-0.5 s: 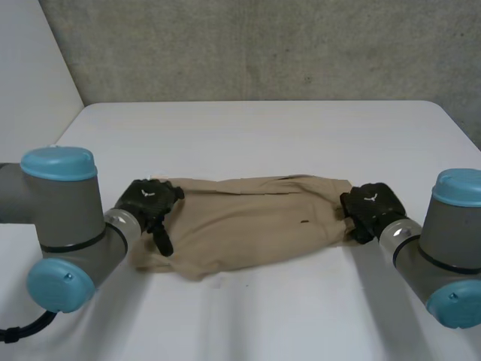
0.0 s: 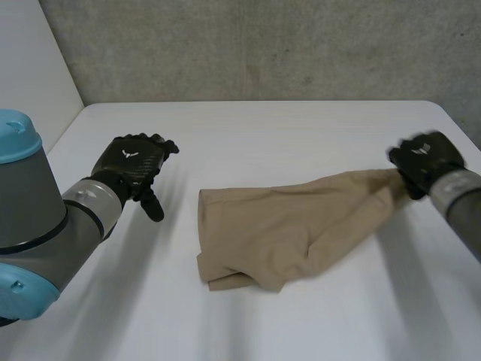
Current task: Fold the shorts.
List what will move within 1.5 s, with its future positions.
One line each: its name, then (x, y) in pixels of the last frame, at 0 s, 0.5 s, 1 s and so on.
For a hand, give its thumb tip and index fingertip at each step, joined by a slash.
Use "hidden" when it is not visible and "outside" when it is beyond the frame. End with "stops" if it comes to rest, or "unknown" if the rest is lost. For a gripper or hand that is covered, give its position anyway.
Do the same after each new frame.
tan shorts: (289, 226) (254, 235) stops
left robot hand: (158, 217)/(176, 150) (157, 204)/(174, 136) (183, 211)/(198, 144) (209, 218)/(221, 151)
right robot hand: (414, 196)/(393, 160) (228, 262)/(170, 210) (264, 232)/(221, 175) (300, 202)/(273, 141)

